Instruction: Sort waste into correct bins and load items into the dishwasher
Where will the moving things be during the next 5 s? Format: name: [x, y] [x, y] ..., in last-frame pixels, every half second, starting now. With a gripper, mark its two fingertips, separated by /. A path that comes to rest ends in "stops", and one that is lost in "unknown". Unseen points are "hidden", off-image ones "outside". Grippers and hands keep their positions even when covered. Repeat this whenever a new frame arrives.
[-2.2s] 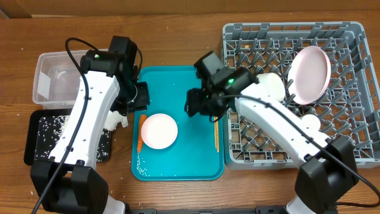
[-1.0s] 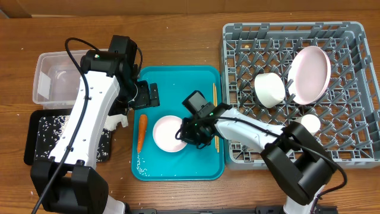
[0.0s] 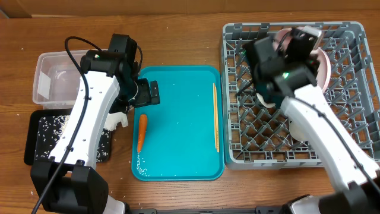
small pink bowl: [289, 43] [288, 44] [287, 46] [286, 47] [283, 47] [281, 48] hidden [270, 39] [269, 43] [268, 47] [267, 51]
robot's right gripper: [317, 60]/[317, 60] [305, 36]/[305, 36] [290, 47]/[301, 43] [270, 48]/[280, 43] [277, 28]/[298, 27] [269, 47]/[287, 47] [269, 51]/[269, 51] [259, 40]/[259, 40] [244, 54]/[244, 54] [251, 53]/[252, 53] [255, 52]/[255, 52]

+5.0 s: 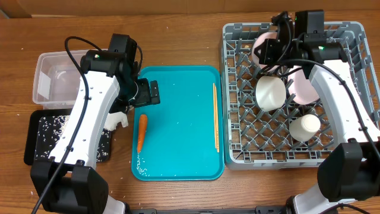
small pink bowl: [267, 51] [250, 58] [263, 55] [276, 52] [272, 54] [263, 57] [255, 58] [262, 50] [278, 37] [278, 46] [275, 49]
robot's right gripper: [255, 52]/[255, 52] [240, 64]/[240, 64] [272, 60]/[272, 60] [263, 55]/[263, 55] [247, 71]/[254, 70] [260, 46]/[285, 47] [266, 59]/[277, 63] [274, 59]/[274, 59] [304, 43]/[304, 43] [292, 50]/[292, 50] [288, 55]/[288, 55]

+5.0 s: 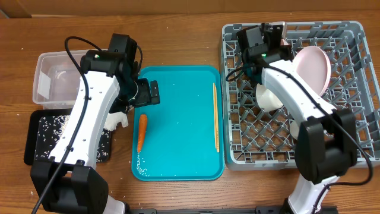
small pink bowl: [275, 49] [277, 46] [291, 42] [282, 43] [258, 39] [278, 32] [270, 38] [269, 40] [262, 45] [256, 50] [254, 51]
robot's right gripper: [288, 55]/[288, 55] [292, 48]/[292, 48] [306, 44]/[306, 44] [290, 46]/[291, 45] [271, 44]/[272, 43] [289, 37]/[289, 37] [280, 45]/[280, 45] [287, 44]/[287, 44] [290, 46]/[290, 46] [249, 54]/[267, 45] [249, 52]/[266, 43]

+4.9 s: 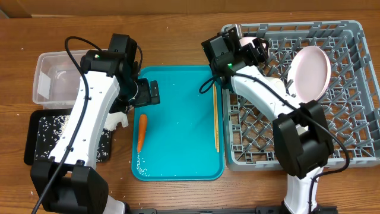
small pink bowl: [252, 52] [259, 47] hidden [246, 62] stops
robot's left gripper: [126, 108]/[156, 102] [126, 108]/[156, 102] [126, 108]/[156, 102] [126, 108]/[156, 102] [126, 108]/[156, 102] [126, 108]/[156, 102] [139, 97]/[167, 89] [142, 112]/[169, 106] [136, 122]/[157, 118] [142, 131]/[150, 130] [134, 126]/[140, 126]
robot's right gripper: [248, 54]/[267, 44] [265, 47]/[265, 47] [294, 46]/[294, 46] [278, 51]/[292, 48] [232, 66]/[265, 61] [234, 86]/[266, 74] stops

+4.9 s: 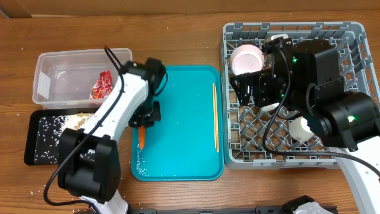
orange carrot: [142, 130] [104, 133] [91, 141] [91, 141] [91, 141] [91, 141] [91, 141] [91, 141] [91, 141] [91, 141] hidden
robot's left gripper: [138, 128]/[143, 127] [92, 132]/[99, 129] [77, 139]/[98, 128] [92, 87]/[131, 75] [97, 85]/[137, 75] [98, 85]/[137, 75] [98, 85]/[137, 75] [98, 85]/[137, 75] [98, 85]/[137, 75] [103, 55]/[142, 45] [128, 53]/[166, 65]
robot's right gripper: [234, 86]/[265, 76] [233, 86]/[265, 76] [233, 86]/[265, 76] [233, 86]/[265, 76] [236, 90]/[268, 79] [269, 102]/[308, 88] [254, 129]/[285, 116] [250, 132]/[279, 120] stops

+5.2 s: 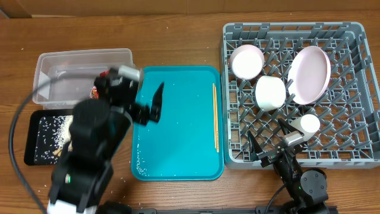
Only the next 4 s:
robot's left gripper: [122, 75]/[160, 88] [108, 115]/[145, 124] [117, 125]/[150, 133] [121, 124]/[153, 132] stops

